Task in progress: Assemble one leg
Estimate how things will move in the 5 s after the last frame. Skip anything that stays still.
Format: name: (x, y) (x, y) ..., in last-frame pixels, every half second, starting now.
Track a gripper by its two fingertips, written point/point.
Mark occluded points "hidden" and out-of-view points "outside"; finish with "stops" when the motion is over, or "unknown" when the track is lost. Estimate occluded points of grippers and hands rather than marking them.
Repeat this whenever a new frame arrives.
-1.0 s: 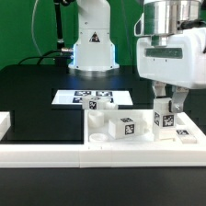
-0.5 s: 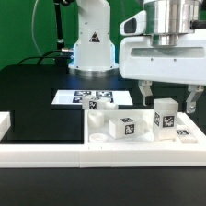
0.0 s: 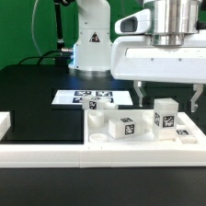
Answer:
gripper: (148, 107)/(186, 110) (146, 106)/(184, 108) (157, 107)/(174, 108) (159, 106)/(174, 108) (162, 106)/(171, 109) (157, 105)/(176, 110) (149, 104)/(183, 110) (148, 107)/(188, 109) (149, 107)/(187, 108) (159, 107)/(176, 108) (158, 107)/(175, 109)

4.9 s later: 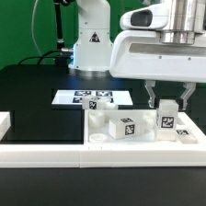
white table leg with tags: (167, 121) (164, 121) (164, 121) (165, 121) (165, 121) (165, 121) (165, 121) (165, 121) (165, 121) (159, 120) (155, 120)
white square tabletop: (131, 130) (131, 130) (131, 130) (131, 130) (131, 130) (131, 130) (131, 130) (131, 130) (130, 129) (130, 127) (128, 127)
white table leg with tags: (128, 127) (128, 127) (128, 127) (128, 127) (128, 127) (128, 127) (128, 127) (128, 127) (129, 126) (133, 123) (133, 123)
gripper: (158, 107)/(175, 108) (157, 106)/(173, 109) (160, 106)/(170, 109) (153, 105)/(180, 112) (148, 106)/(183, 111) (147, 110)/(186, 113) (148, 111)/(185, 112) (156, 111)/(176, 112) (157, 111)/(174, 112) (151, 110)/(168, 112) (145, 107)/(161, 111)

